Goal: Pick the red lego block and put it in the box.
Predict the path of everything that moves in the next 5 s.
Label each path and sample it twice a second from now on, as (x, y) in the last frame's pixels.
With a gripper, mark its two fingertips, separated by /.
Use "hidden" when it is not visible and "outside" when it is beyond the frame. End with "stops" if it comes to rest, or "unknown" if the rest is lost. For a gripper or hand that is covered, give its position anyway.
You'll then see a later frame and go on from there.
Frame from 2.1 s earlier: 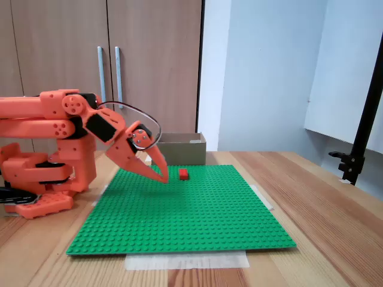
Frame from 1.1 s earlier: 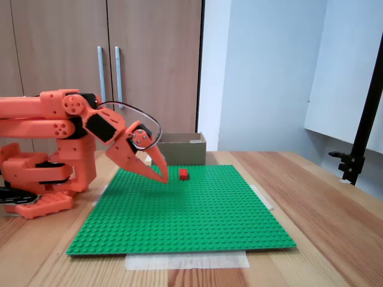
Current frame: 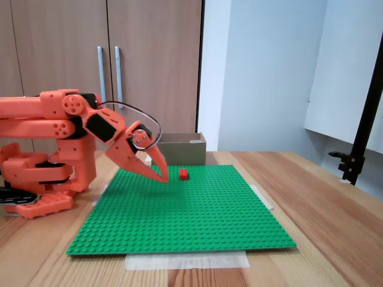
gripper: (157, 200)/(157, 200) (157, 200)/(157, 200) (157, 200)/(157, 200) (157, 200)/(157, 200) (157, 200)/(157, 200) (156, 200)/(156, 200) (156, 184)/(156, 184) (162, 157)/(162, 157) (167, 152)/(167, 152) (172, 153)/(180, 153) (170, 160)/(190, 161)

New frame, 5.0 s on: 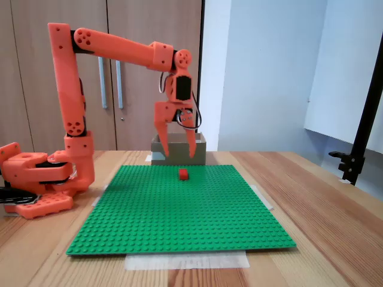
red lego block: (183, 174) (183, 174) (183, 174) (183, 174) (183, 174) (181, 175) (182, 161) (182, 148) (183, 136) (180, 131) (178, 128)
gripper: (170, 160)/(190, 161) (169, 170)/(189, 173) (176, 173)/(195, 174) (176, 178)/(195, 179) (177, 178)/(194, 179) (178, 178)/(185, 178) (176, 178)/(182, 178) (182, 159)/(187, 159) (179, 137)/(184, 136) (171, 132)/(176, 131) (175, 129)/(179, 128)

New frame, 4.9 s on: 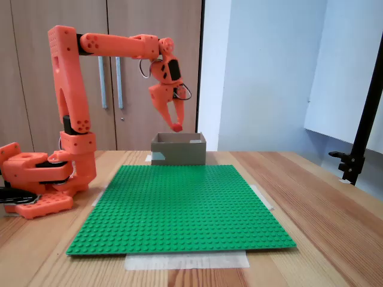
gripper: (175, 130)/(179, 128) (177, 132)/(181, 130) (177, 137)/(181, 135) (176, 137)/(180, 135) (174, 139)/(183, 135) (174, 132)/(180, 127) (179, 124)/(179, 124) (184, 147)/(184, 147) (178, 155)/(178, 155) (167, 167)/(167, 167) (163, 180)/(163, 180)

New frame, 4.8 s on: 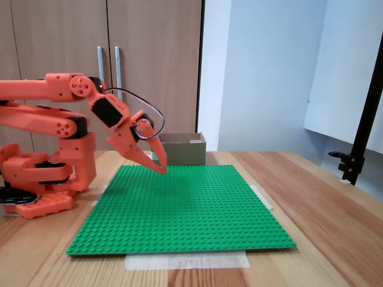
gripper: (165, 175)/(165, 175) (159, 189)/(159, 189) (160, 195)/(160, 195) stops

